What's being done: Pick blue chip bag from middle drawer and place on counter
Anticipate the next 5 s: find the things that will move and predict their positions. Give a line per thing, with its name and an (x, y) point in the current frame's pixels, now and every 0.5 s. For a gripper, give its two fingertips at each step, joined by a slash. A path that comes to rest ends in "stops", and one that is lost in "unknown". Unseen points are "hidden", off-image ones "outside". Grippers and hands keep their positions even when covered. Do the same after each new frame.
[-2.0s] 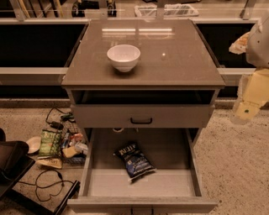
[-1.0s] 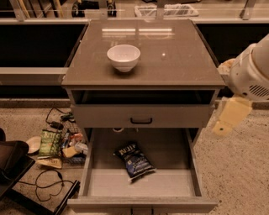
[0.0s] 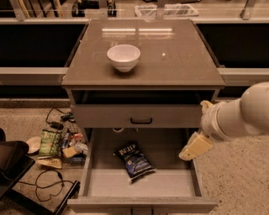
blue chip bag: (134, 162) (134, 162) (134, 162) (134, 162) (134, 162) (134, 162) (134, 162) (129, 163) (127, 164) (126, 165) (123, 165)
robot gripper: (182, 157)/(202, 103) (175, 162)/(198, 111) (169, 166)/(193, 119) (150, 180)/(173, 138) (137, 182)/(160, 146) (131, 182)/(153, 150) (127, 182)/(148, 152) (127, 174)/(139, 157) (127, 172)/(134, 161) (126, 172)/(132, 163) (125, 171)/(129, 163)

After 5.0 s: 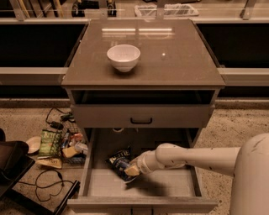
blue chip bag: (123, 165) (118, 169) (119, 165) (124, 158) (133, 130) (140, 98) (140, 84) (139, 63) (144, 41) (152, 12) (161, 0)
robot gripper: (125, 171)/(129, 163) (120, 174)/(125, 165) (121, 170)/(126, 161) (125, 162)/(130, 154) (131, 132)/(137, 124) (137, 100)/(142, 92) (135, 85)/(141, 78) (136, 62)/(141, 55) (140, 40)/(145, 34) outside outside

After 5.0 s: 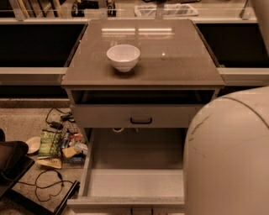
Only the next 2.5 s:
blue chip bag: (161, 0) (172, 0) (182, 4) (187, 12) (185, 24) (185, 25)
robot gripper: outside outside outside (183, 11)/(184, 5) (182, 24)/(183, 17) (181, 25)/(183, 18)

